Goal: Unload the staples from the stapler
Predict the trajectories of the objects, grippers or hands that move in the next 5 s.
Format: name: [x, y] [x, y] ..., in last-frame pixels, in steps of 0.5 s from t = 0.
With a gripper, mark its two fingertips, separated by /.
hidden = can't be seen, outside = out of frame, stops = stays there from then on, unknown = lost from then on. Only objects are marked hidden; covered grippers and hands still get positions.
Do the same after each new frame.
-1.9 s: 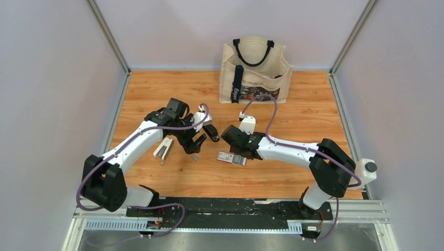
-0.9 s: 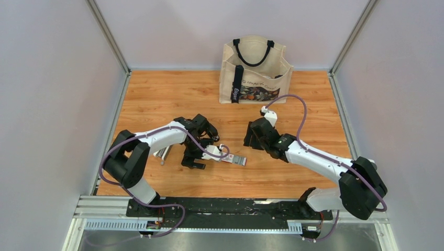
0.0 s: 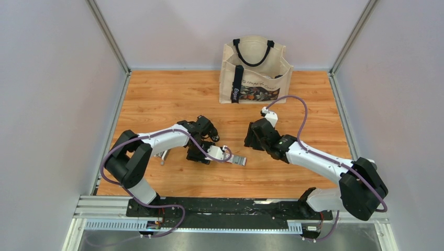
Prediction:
small silver staple strip: hidden hidden hidden hidden [223, 123] [230, 115] stops
robot's left gripper: [200, 153]/[197, 161] [199, 154]/[198, 159] [198, 157]/[198, 157] [215, 135]/[215, 135] [228, 121]/[228, 121] [234, 107]/[234, 107] [233, 111]/[233, 111] [233, 112]/[233, 112] [232, 112]/[232, 112] [232, 112]/[232, 112] [233, 115]/[231, 117]
robot's right gripper: [246, 140]/[257, 142] [246, 141]/[257, 142] [246, 140]/[257, 142] [243, 136]/[256, 136] [232, 125]/[241, 122] [227, 124]/[233, 121] [229, 123]/[235, 119] [227, 120]/[230, 118] stops

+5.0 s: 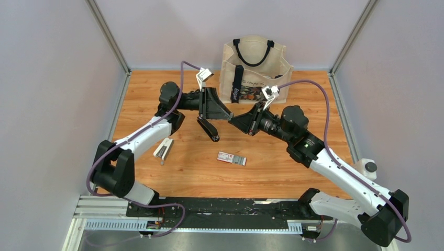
robot's left gripper: [234, 115]/[231, 117] [220, 119]/[227, 125] [215, 130]/[222, 139] [212, 136]/[219, 145] stops
robot's right gripper: [229, 120]/[231, 119] [242, 142]/[244, 142] [242, 156]/[244, 156] [241, 158]/[243, 158] [240, 158]/[242, 158] [240, 159]/[242, 160] stops

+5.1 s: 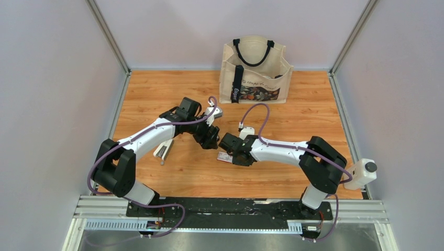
robot's left gripper: [211, 138]/[218, 147] [211, 138]/[218, 148] [211, 138]/[217, 149] [214, 146]/[218, 157] [213, 153]/[217, 161] [215, 153]/[218, 160] [216, 156]/[219, 161] stops
robot's right gripper: [239, 162]/[243, 162] [237, 162]/[243, 162] [241, 156]/[247, 157] [249, 162]/[253, 163] [245, 160]/[247, 162] [245, 160]/[246, 161] [244, 160]/[245, 161] [243, 160]/[244, 160] [241, 160]/[242, 160] [236, 159]/[237, 159] [234, 159]/[236, 160]

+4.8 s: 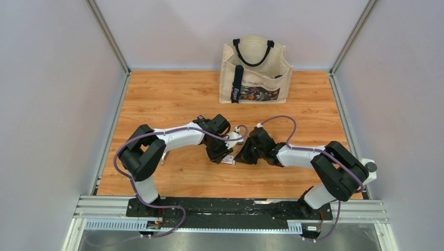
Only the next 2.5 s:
robot's left gripper: [218, 158]/[220, 163] [218, 158]/[220, 163] [218, 159]/[220, 163] [218, 159]/[219, 163] [218, 153]/[221, 164] [208, 135]/[214, 147]
robot's right gripper: [234, 159]/[235, 159] [233, 158]/[235, 160] [233, 158]/[235, 159] [232, 158]/[234, 160] [230, 156]/[241, 161] [239, 151]/[256, 156]

